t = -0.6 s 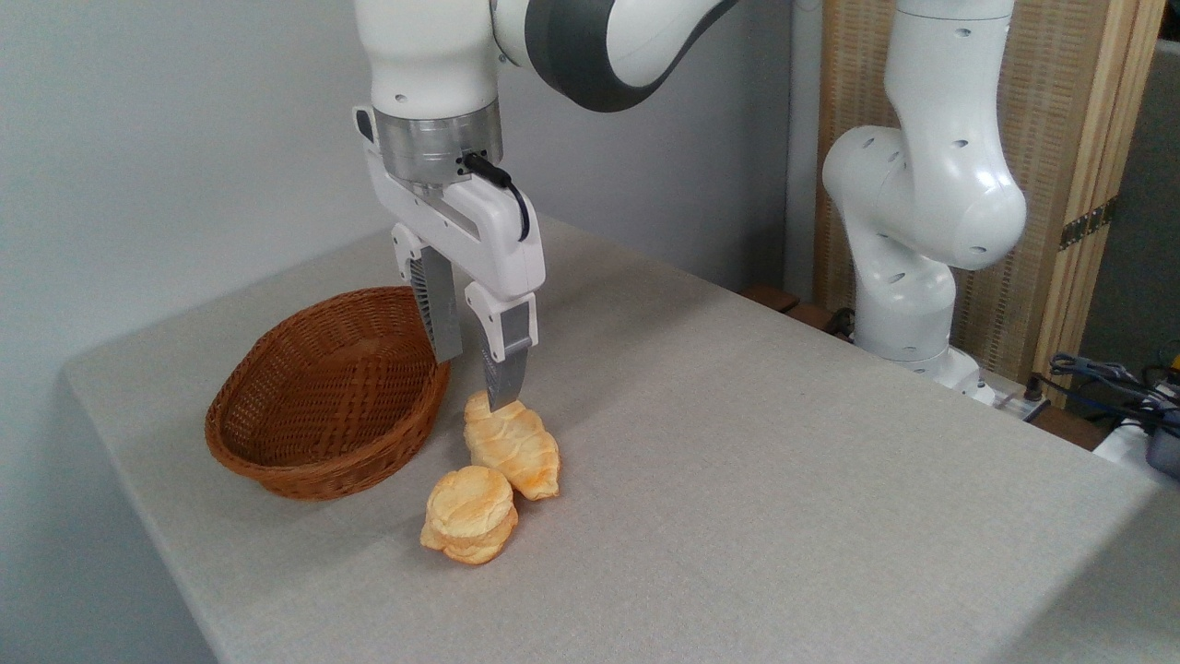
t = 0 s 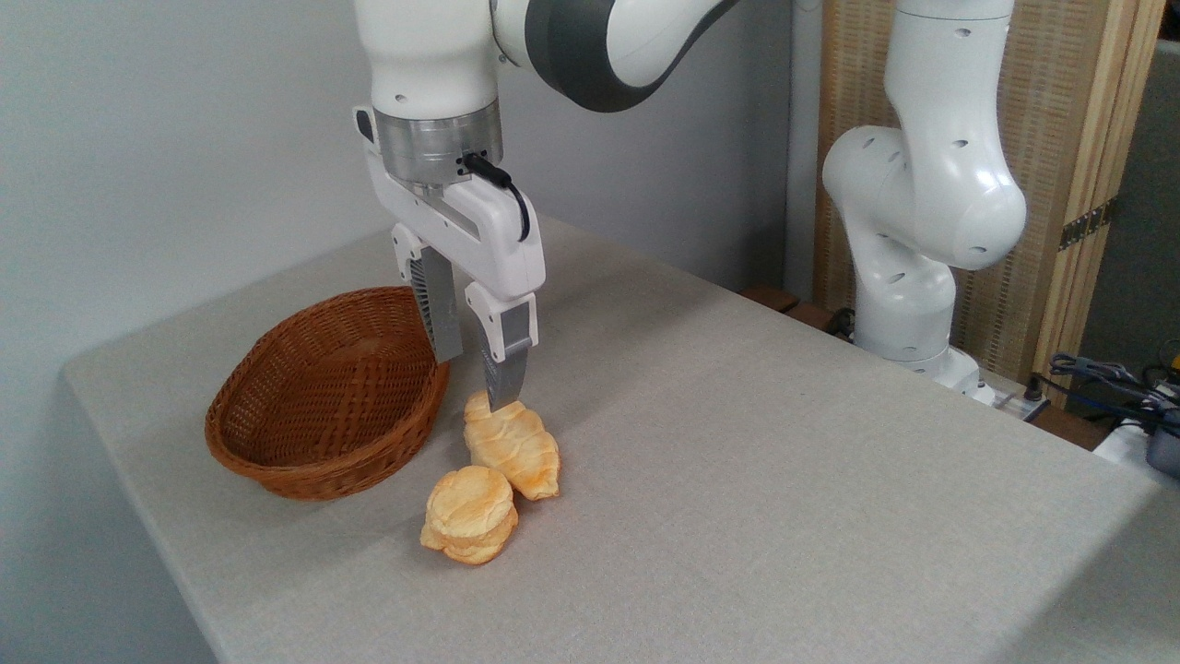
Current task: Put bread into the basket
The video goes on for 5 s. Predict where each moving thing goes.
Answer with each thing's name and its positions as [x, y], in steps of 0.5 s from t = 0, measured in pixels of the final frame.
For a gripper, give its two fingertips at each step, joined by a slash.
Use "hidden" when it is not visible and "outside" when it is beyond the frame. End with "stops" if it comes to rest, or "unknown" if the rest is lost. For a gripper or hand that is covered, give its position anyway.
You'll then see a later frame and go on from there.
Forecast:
round bread roll: [470, 515] [471, 516] [472, 517] [472, 518] [470, 518] [464, 517] [387, 433] [321, 367] [308, 393] [293, 407] [289, 409]
robot gripper: [448, 358]/[503, 406] [452, 407]/[503, 460] [455, 457]/[502, 514] [458, 488]/[501, 546] [459, 492]/[500, 546] [458, 494]/[491, 539] [385, 415]/[415, 454] [309, 352]/[349, 388] [271, 369]/[332, 413] [303, 354]/[373, 398] [379, 365]/[441, 414]

